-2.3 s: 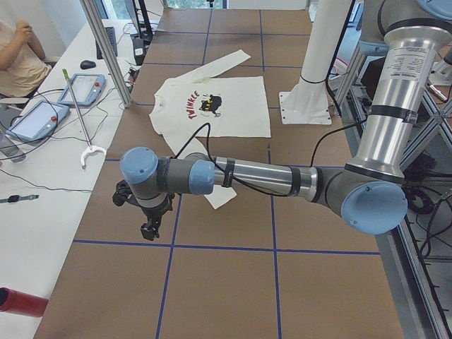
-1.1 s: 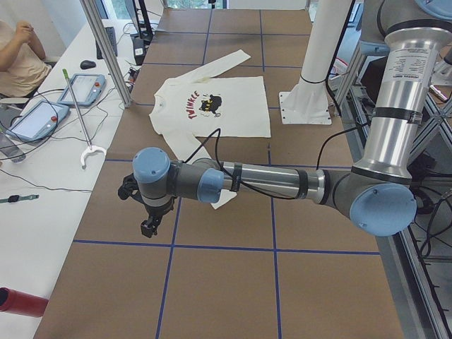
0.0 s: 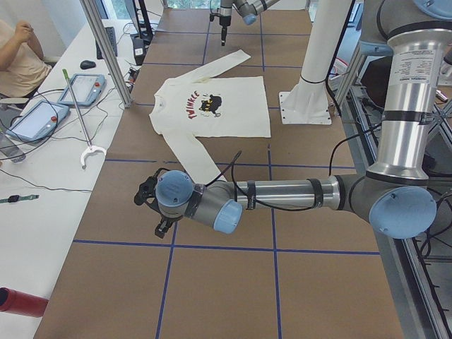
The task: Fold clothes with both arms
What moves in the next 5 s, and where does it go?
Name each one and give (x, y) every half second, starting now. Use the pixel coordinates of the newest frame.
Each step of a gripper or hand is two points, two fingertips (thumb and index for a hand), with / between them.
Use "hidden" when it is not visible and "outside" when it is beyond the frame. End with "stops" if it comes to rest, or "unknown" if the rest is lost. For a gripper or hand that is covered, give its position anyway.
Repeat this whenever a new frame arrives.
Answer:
robot's left gripper: (165, 229)/(179, 206) (166, 225)/(178, 202) (166, 225)/(179, 202) (166, 224)/(179, 201) (166, 224)/(179, 201) (165, 223)/(178, 200) (165, 223)/(178, 200) (165, 222)/(178, 199) (164, 219)/(177, 197) (164, 210)/(177, 189) (177, 195)/(188, 176)
robot's right gripper: (225, 48)/(226, 44) (236, 49)/(238, 46) (239, 52)/(241, 48) (238, 53)/(241, 49) (240, 52)/(240, 52) (236, 52)/(236, 52) (210, 58)/(210, 58) (189, 89)/(189, 89) (194, 115)/(194, 115) (205, 126)/(206, 124) (193, 117)/(198, 113)

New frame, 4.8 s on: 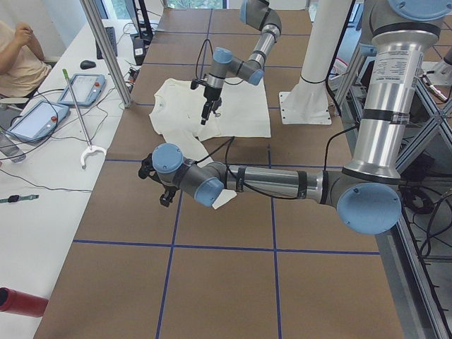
cream long-sleeve shirt: (206, 118) (206, 118) (206, 118) (206, 118) (206, 118) (206, 117) (206, 117) (206, 114) (208, 110) stops
robot's left gripper: (172, 198)/(183, 178) (187, 198)/(194, 179) (206, 212)/(208, 192) (212, 211)/(214, 192) (216, 210)/(218, 193) (218, 210)/(220, 197) (219, 200)/(219, 200) (217, 152)/(217, 152) (212, 95)/(212, 95) (213, 66)/(213, 66) (218, 69)/(217, 61)
robot's right gripper: (200, 124)/(204, 119) (185, 99)/(192, 96) (183, 80)/(189, 77) (182, 76)/(188, 73) (181, 76)/(188, 73) (182, 76)/(188, 73) (183, 76)/(190, 73) (186, 69)/(192, 67) (200, 42)/(202, 40) (204, 35)/(206, 33) (204, 35)/(207, 33)

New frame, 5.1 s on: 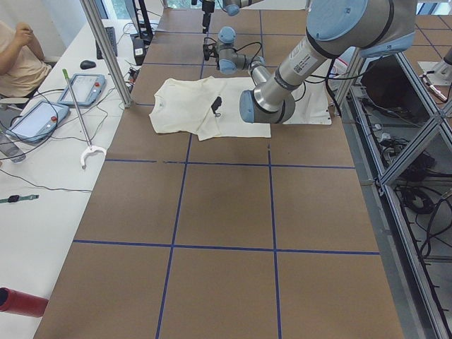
robot's left gripper: (217, 71)/(216, 60) (209, 83)/(208, 67) (212, 104)/(212, 88) (215, 108)/(215, 93) (215, 109)/(215, 93) (215, 111)/(215, 95) (230, 120)/(227, 105) (260, 134)/(255, 122) (270, 139)/(264, 128) (270, 139)/(266, 132) (272, 132)/(271, 131)
robot's right gripper: (205, 36)/(207, 35) (218, 58)/(222, 55) (246, 76)/(251, 73) (259, 82)/(264, 78) (260, 81)/(264, 76) (261, 80)/(262, 78) (261, 79)/(262, 79) stops

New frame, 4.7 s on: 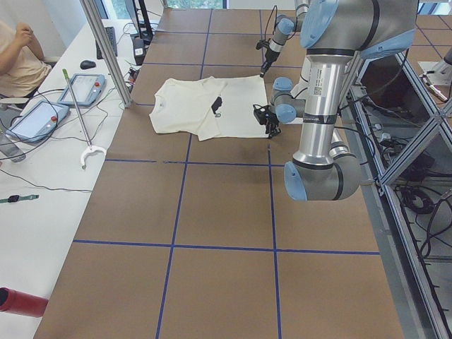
cream long-sleeve shirt: (210, 107) (211, 106) (213, 105) (216, 104) (219, 102) (208, 103) (200, 104) stops
person's hand: (28, 28)/(32, 32) (28, 28)/(32, 32) (28, 28)/(33, 32) (29, 28)/(33, 32) (29, 28)/(33, 32) (29, 29)/(33, 32) (25, 29)/(27, 34) (15, 30)/(11, 38) (14, 30)/(11, 39) (14, 30)/(10, 39) (26, 42)/(26, 52)
robot's left gripper: (270, 138)/(268, 134) (272, 128)/(272, 128) (273, 119)/(272, 118) (270, 108)/(270, 107) (263, 100)/(263, 100) (214, 106)/(214, 105) (184, 119)/(184, 119) (179, 128)/(179, 127) (177, 131)/(177, 130) (171, 130)/(171, 123) (170, 129)/(169, 122)
robot's right gripper: (261, 78)/(261, 78) (261, 74)/(261, 74) (262, 70)/(262, 70) (268, 59)/(268, 59) (267, 57)/(267, 57) (227, 60)/(227, 60) (197, 64)/(197, 64) (190, 71)/(191, 71) (188, 73)/(189, 73) (187, 74)/(191, 71) (212, 70)/(217, 67)

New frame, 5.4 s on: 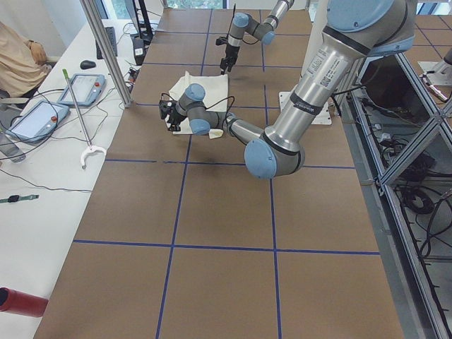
cream long-sleeve shirt: (198, 105) (198, 105) (200, 103) (202, 102) (209, 100) (227, 96) (245, 92) (254, 90) (254, 90) (248, 93) (239, 97)
person's hand: (37, 53)/(40, 63) (49, 59)/(53, 66) outside outside outside outside outside outside outside outside outside
robot's left gripper: (170, 130)/(169, 123) (170, 131)/(169, 124) (172, 128)/(171, 121) (190, 127)/(189, 118) (208, 125)/(207, 115) (225, 119)/(223, 110) (240, 117)/(237, 107) (240, 120)/(237, 111) (244, 122)/(241, 114) (244, 120)/(243, 119) (222, 124)/(222, 124)
robot's right gripper: (223, 75)/(229, 72) (222, 77)/(227, 74) (223, 77)/(224, 76) (225, 74)/(225, 74) (245, 69)/(245, 69) (277, 68)/(277, 68) (293, 68)/(293, 68) (287, 68)/(289, 66) (262, 63)/(268, 59) (258, 63)/(264, 60) (257, 64)/(263, 61)

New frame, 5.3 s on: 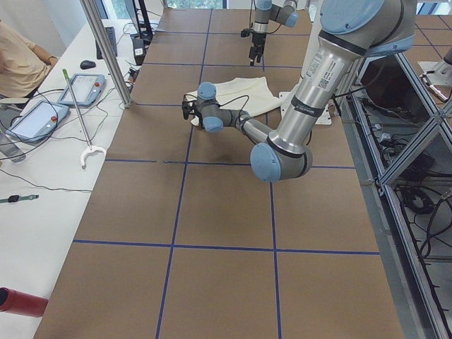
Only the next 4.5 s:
cream long-sleeve shirt: (234, 99) (228, 101) (221, 102) (215, 104) stops
robot's left gripper: (202, 124)/(202, 124) (176, 115)/(176, 115) (172, 110)/(172, 109) (174, 115)/(174, 113) (174, 116)/(174, 114) (174, 117)/(174, 114) (174, 117)/(174, 114) (174, 118)/(174, 115) (171, 111)/(171, 109) (171, 111)/(171, 108)
robot's right gripper: (252, 67)/(258, 64) (245, 75)/(249, 71) (243, 85)/(246, 79) (242, 95)/(244, 88) (244, 97)/(245, 93) (245, 92)/(245, 92) (247, 89)/(247, 89) (247, 90)/(248, 88) (249, 93)/(254, 87) (250, 94)/(257, 89)

